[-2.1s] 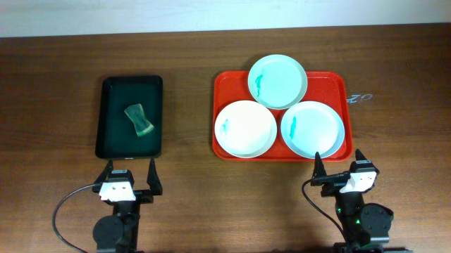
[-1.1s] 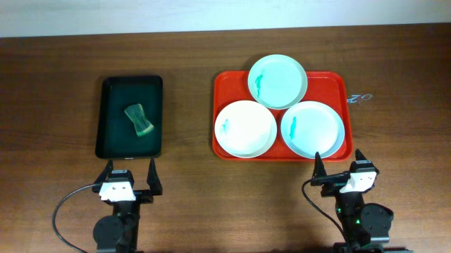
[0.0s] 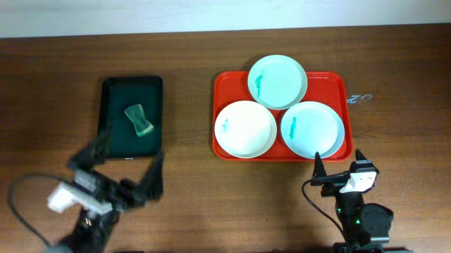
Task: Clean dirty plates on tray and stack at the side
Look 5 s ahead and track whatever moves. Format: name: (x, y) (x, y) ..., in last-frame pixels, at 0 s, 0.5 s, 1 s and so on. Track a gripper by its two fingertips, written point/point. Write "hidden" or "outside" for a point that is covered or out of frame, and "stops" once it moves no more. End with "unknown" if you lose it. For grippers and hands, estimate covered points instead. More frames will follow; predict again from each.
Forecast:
green and yellow sponge: (139, 120) (139, 120) (139, 120) (137, 123) (135, 127) (134, 128) (130, 127) (126, 127) (122, 113) (174, 115) (244, 119)
robot's left gripper: (110, 124)/(157, 145) (119, 90)/(150, 79) (124, 118)/(144, 105) (123, 136)/(150, 120) (124, 145)/(151, 129) (132, 142)/(147, 134) (118, 129)/(138, 119) (124, 136)/(132, 132) (115, 100)/(115, 100) (160, 92)/(160, 92) (243, 126)/(246, 125)

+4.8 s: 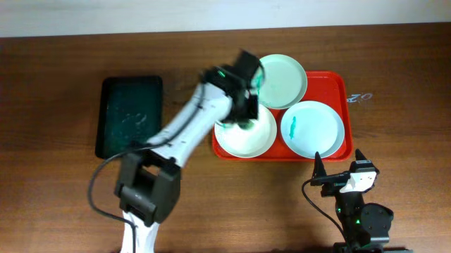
green and yellow sponge: (245, 115) (242, 125) stops
robot's left gripper: (246, 118)/(246, 118) (241, 124)/(261, 122) (173, 124)/(208, 113) (173, 124)/(208, 113) (173, 124)/(208, 114) (173, 124)/(208, 114) (173, 124)/(208, 114) (173, 124)/(208, 114) (197, 122)/(228, 117) (229, 121)/(244, 119) (237, 128)/(245, 126)
robot's right gripper: (317, 154)/(354, 151) (317, 154)/(354, 151) (317, 154)/(354, 151) (317, 154)/(354, 151) (330, 167)/(357, 142) (296, 90)/(309, 94) (269, 117)/(280, 115) (269, 125)/(278, 123) (270, 122)/(274, 121) (269, 126)/(271, 126) (269, 126)/(271, 126)

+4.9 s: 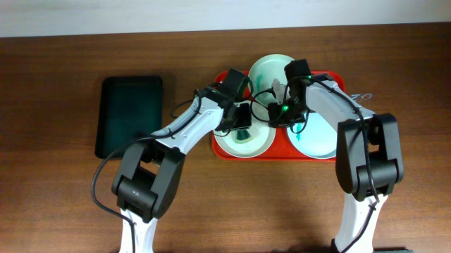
green and yellow sponge: (242, 127) (239, 122) (236, 119) (168, 94) (134, 113) (136, 115) (137, 116) (137, 116) (155, 112) (208, 109) (225, 111)
white plate: (245, 129) (244, 129) (243, 129) (251, 121) (261, 76) (393, 91) (384, 98) (381, 101) stops
pale green plate: (278, 82) (278, 82) (278, 82) (272, 82) (272, 82) (272, 82) (272, 82) (272, 82) (252, 110) (243, 119) (241, 120)
robot's left gripper: (238, 125)/(247, 124) (216, 128)/(216, 128) (233, 118)/(233, 118) (166, 87)/(166, 87) (128, 108)/(128, 108) (130, 111)/(130, 111) (131, 111)/(131, 111) (132, 111)/(132, 111) (146, 106)/(146, 106) (206, 107)/(206, 107) (228, 120)/(228, 120)
robot's right gripper: (269, 126)/(271, 126) (269, 127)/(270, 127) (269, 127)/(270, 127) (278, 110)/(278, 110) (271, 63)/(271, 63) (417, 110)/(417, 111) (356, 58)/(379, 69) (286, 76)/(303, 72) (279, 105)/(279, 105) (270, 119)/(270, 119) (266, 116)/(266, 116)

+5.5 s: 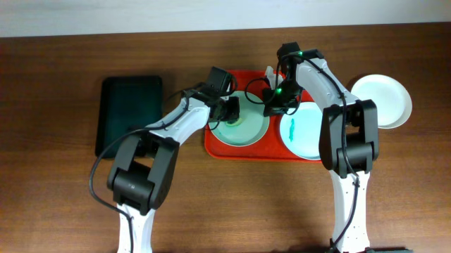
green and yellow sponge: (233, 113) (186, 106) (141, 110) (191, 108) (220, 105) (200, 101) (168, 97) (160, 98) (153, 100) stops
pale green plate: (239, 119) (241, 99) (254, 80) (245, 109) (235, 118) (242, 105) (255, 82) (304, 89) (352, 95) (382, 100) (382, 100)
robot's left gripper: (232, 112)/(232, 112) (176, 90)/(176, 90) (134, 106)/(134, 106) (184, 99)/(184, 99) (211, 114)/(211, 114) (218, 110)/(218, 110) (155, 95)/(155, 95) (140, 96)/(140, 96) (143, 95)/(143, 95) (146, 95)/(146, 95) (149, 94)/(149, 94)
robot's right gripper: (265, 115)/(265, 115) (276, 92)/(276, 92) (266, 57)/(266, 57) (264, 112)/(264, 112) (261, 112)/(261, 112) (260, 112)/(260, 112) (285, 67)/(285, 67) (285, 82)/(285, 82) (413, 121)/(413, 121) (306, 113)/(331, 108) (310, 136)/(331, 136)

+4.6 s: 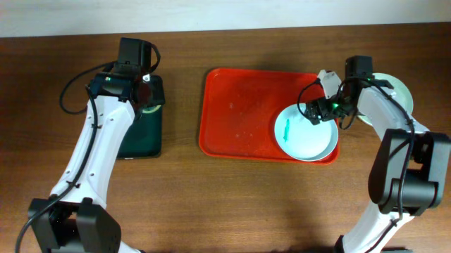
green and yellow sponge: (150, 100) (153, 100) (187, 115) (138, 121) (145, 122) (176, 122) (208, 122) (214, 116) (179, 99) (233, 113) (216, 98)
light blue plate: (306, 132) (302, 131) (256, 126) (244, 126) (246, 125) (245, 125) (245, 125) stops
robot's left gripper: (146, 95)/(146, 95) (150, 94)/(150, 94) (186, 111)/(186, 111) (134, 121)/(138, 119) (136, 122)/(136, 122) (178, 94)/(178, 94) (238, 123)/(238, 123) (240, 129)/(240, 129) (180, 95)/(180, 95) (235, 110)/(235, 110) (198, 96)/(198, 96)
robot's right gripper: (306, 116)/(332, 108) (310, 139)/(331, 141) (285, 123)/(285, 123) (270, 120)/(270, 120) stops

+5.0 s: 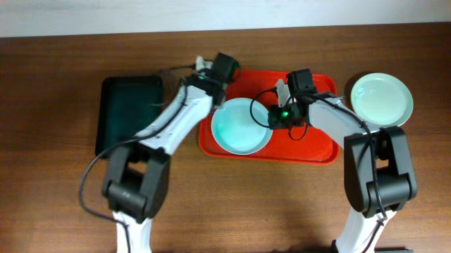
green and yellow sponge: (216, 98) (130, 121) (126, 119) stops
light blue plate: (242, 126) (244, 126) (245, 70) (271, 91) (398, 96) (381, 97) stops
robot's left gripper: (198, 96)/(198, 96) (118, 120)/(136, 111) (112, 106)/(141, 91) stops
robot's right gripper: (270, 122)/(270, 122) (272, 122)/(273, 122) (261, 53)/(261, 53) (284, 65)/(285, 65) (420, 114)/(420, 114) (407, 108)/(407, 108) (403, 116)/(403, 116) (341, 140)/(379, 141) (341, 153)/(379, 156) (300, 172)/(335, 154) (304, 158)/(340, 148)

